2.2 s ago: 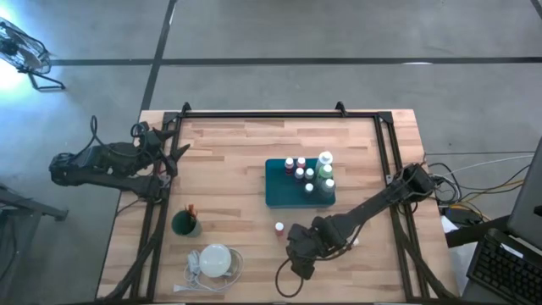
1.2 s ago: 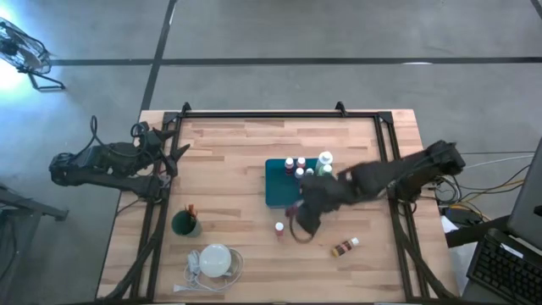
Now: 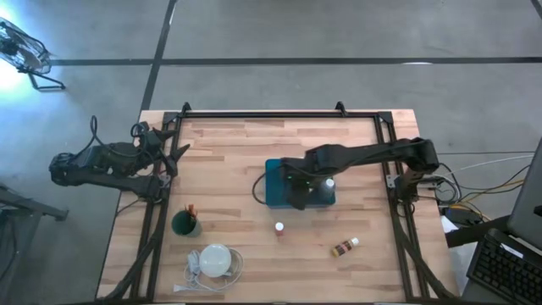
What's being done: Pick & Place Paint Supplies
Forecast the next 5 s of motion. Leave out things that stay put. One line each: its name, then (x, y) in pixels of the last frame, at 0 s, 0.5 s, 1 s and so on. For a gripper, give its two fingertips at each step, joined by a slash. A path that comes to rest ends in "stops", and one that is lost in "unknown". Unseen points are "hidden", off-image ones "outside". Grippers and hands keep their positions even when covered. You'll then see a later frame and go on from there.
robot's right gripper: (296, 189)/(298, 183) (299, 187)/(301, 182) (299, 187)/(301, 182) (298, 189)/(301, 181) (297, 188)/(301, 179) (295, 190)/(298, 182) (336, 212)/(338, 206) (368, 227)/(367, 222) (361, 242)/(357, 228) (351, 258)/(343, 243) (352, 260)/(346, 247)

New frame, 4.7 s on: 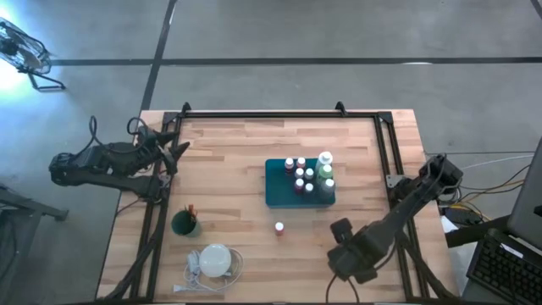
ochre paint bottle with white cap: hidden hidden hidden hidden hidden (313, 195) (306, 191) (299, 188) (289, 185) (284, 186) (283, 187)
robot's left gripper: (185, 134)/(196, 145) (188, 137)/(197, 148) (189, 140)/(198, 150) (191, 140)/(198, 149) (211, 140)/(217, 150) (252, 183)/(257, 187) (276, 189)/(279, 190) (287, 186)/(289, 185) (287, 189)/(289, 188) (285, 191)/(287, 191) (284, 193)/(285, 193)
robot's right gripper: (349, 261)/(342, 247) (352, 258)/(346, 244) (352, 254)/(349, 243) (349, 253)/(347, 245) (336, 220)/(334, 212) (318, 188)/(317, 181) (307, 184)/(306, 178) (302, 181)/(301, 176) (296, 171)/(295, 166) (290, 175)/(288, 169) (289, 175)/(287, 170)

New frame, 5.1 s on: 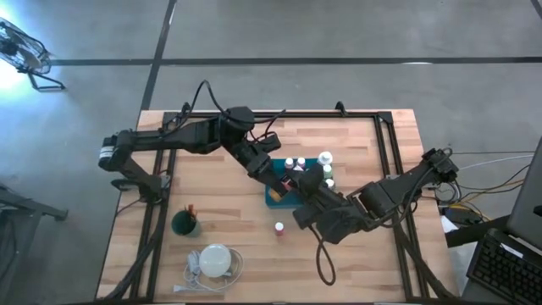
ochre paint bottle with white cap: (283, 187) (282, 173) (282, 171) (283, 174) (283, 173) (282, 173) (282, 173) (280, 173) (280, 173) (288, 173) hidden
robot's left gripper: (284, 193)/(284, 193) (281, 184)/(279, 186) (277, 174)/(277, 180) (279, 174)/(278, 181) (277, 175)/(276, 182) (277, 175)/(275, 182) (277, 176)/(275, 183) (277, 175)/(275, 182) (271, 163)/(269, 181) (212, 104)/(224, 123) (168, 85)/(187, 98)
robot's right gripper: (288, 175)/(287, 170) (311, 168)/(322, 145) (322, 192)/(322, 175) (306, 193)/(307, 176) (290, 179)/(294, 161) (284, 177)/(287, 163) (283, 177)/(285, 165) (282, 175)/(284, 167) (285, 174)/(287, 166) (294, 173)/(296, 166) (299, 181)/(300, 174)

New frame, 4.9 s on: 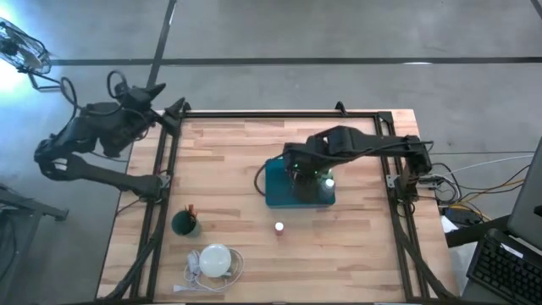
robot's right gripper: (299, 179)/(300, 173) (297, 189)/(299, 182) (295, 194)/(296, 188) (295, 198)/(296, 192) (296, 199)/(296, 193) (297, 201)/(299, 190) (295, 200)/(297, 185) (291, 217)/(291, 203) (282, 229)/(282, 214) (279, 235)/(278, 222) (286, 233)/(283, 220)

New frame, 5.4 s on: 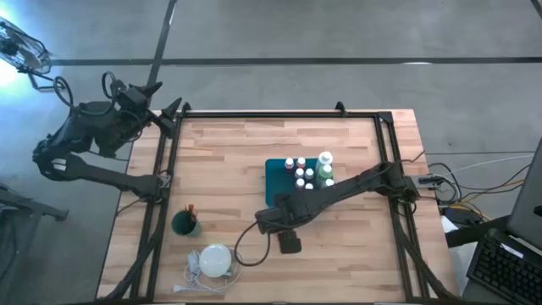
robot's right gripper: (282, 234)/(280, 222) (281, 234)/(280, 223) (278, 234)/(278, 223) (278, 232)/(278, 226) (280, 217)/(280, 211) (277, 182)/(278, 176) (281, 178)/(281, 173) (286, 178)/(286, 173) (285, 179)/(286, 173) (286, 181)/(286, 170) (284, 174)/(286, 160)

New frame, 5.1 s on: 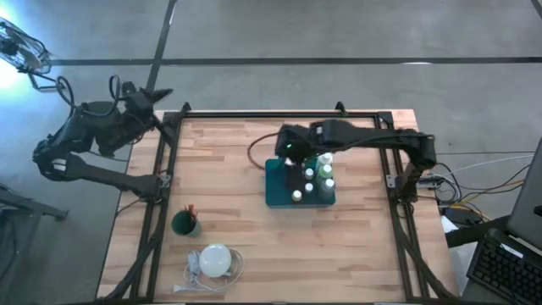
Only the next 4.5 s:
robot's left gripper: (186, 92)/(202, 109) (179, 120)/(184, 135) (179, 132)/(182, 142) (197, 155)/(197, 156) (204, 169)/(204, 170) (195, 171)/(195, 172) (205, 177)/(205, 178) (206, 176)/(206, 177) (203, 160)/(203, 161) (203, 160)/(203, 161)
robot's right gripper: (283, 170)/(286, 156) (308, 151)/(309, 147) (331, 156)/(331, 156) (340, 163)/(340, 163) (344, 163)/(344, 163) (352, 166)/(352, 165) (354, 174)/(354, 174) (349, 178)/(349, 178) stops

